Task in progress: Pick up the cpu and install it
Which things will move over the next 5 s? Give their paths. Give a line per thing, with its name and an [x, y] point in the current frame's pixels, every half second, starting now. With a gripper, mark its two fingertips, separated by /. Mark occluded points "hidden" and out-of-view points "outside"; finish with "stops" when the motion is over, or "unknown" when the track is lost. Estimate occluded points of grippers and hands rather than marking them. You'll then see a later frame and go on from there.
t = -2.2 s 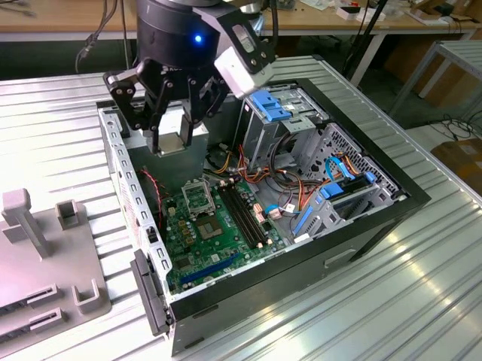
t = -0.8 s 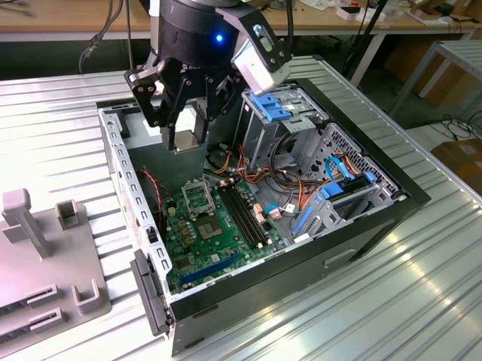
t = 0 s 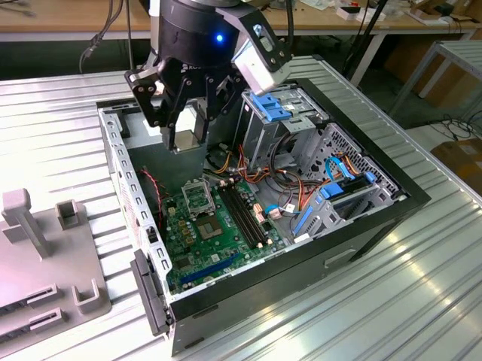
silver square CPU chip: [185, 141] [192, 140] [196, 139] [200, 138] [200, 139] [200, 140] [200, 141] [201, 144] [202, 146] stops
gripper: [197, 139]/[170, 145] [201, 139]/[174, 144] [207, 138]/[181, 143] [210, 137]/[184, 143] [211, 137]/[185, 143] [211, 137]/[185, 143] [211, 139]/[185, 144] [212, 142]/[186, 148] [212, 144]/[187, 150] stops

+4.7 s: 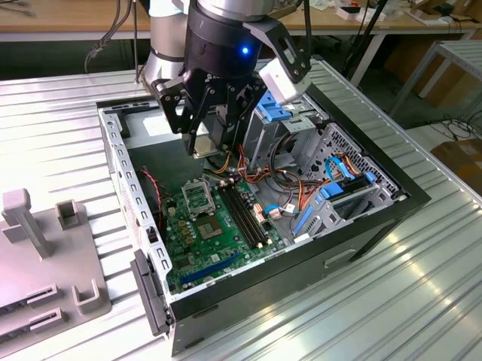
silver square CPU chip: [205, 147] [206, 147] [207, 148] [207, 149] [207, 150] [207, 154] [206, 158] [206, 161] [206, 164] [207, 167] [208, 170]
gripper: [215, 145]/[189, 150] [216, 145]/[191, 151] [217, 146]/[192, 151] [217, 146]/[192, 152] [217, 148]/[192, 154] [217, 150]/[192, 156] [216, 153]/[192, 159] [216, 157]/[192, 162] [216, 163]/[192, 169] [216, 167]/[192, 173] [217, 169]/[194, 175]

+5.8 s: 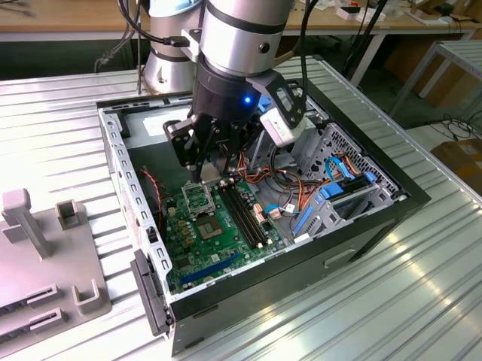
silver square CPU chip: [209, 174] [210, 176] [211, 179] [212, 180] [213, 182] [213, 183] [213, 183] [214, 183] [216, 186] [218, 189] [220, 191]
gripper: [219, 172]/[196, 178] [220, 175]/[196, 182] [220, 176]/[197, 183] [220, 176]/[197, 183] [221, 178]/[198, 184] [222, 181]/[199, 187] [222, 181]/[199, 188] [222, 181]/[199, 188] [222, 181]/[199, 188] [227, 184]/[205, 190] [232, 187]/[210, 193]

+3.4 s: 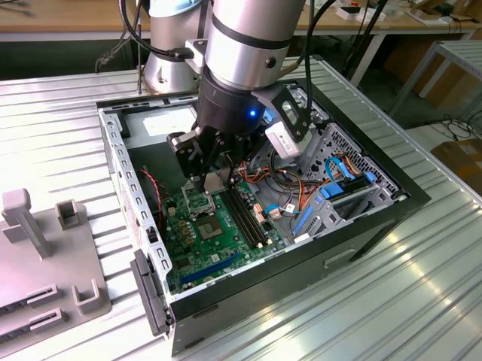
silver square CPU chip: [213, 183] [215, 185] [217, 188] [220, 191] [222, 193] [221, 197] [220, 200] [219, 204] [218, 208] [217, 210] [216, 213]
gripper: [222, 181]/[199, 188] [222, 181]/[199, 188] [226, 183]/[203, 190] [232, 186]/[210, 193] [231, 191]/[210, 197] [230, 195]/[209, 201] [229, 198]/[209, 205] [228, 204]/[207, 210] [227, 206]/[207, 213] stops

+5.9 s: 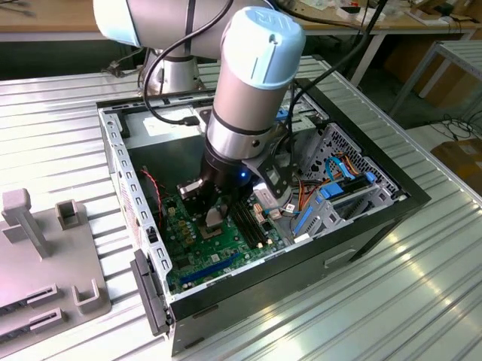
gripper: [221, 215]/[202, 221] [220, 219]/[201, 225] [219, 222]/[200, 228] stops

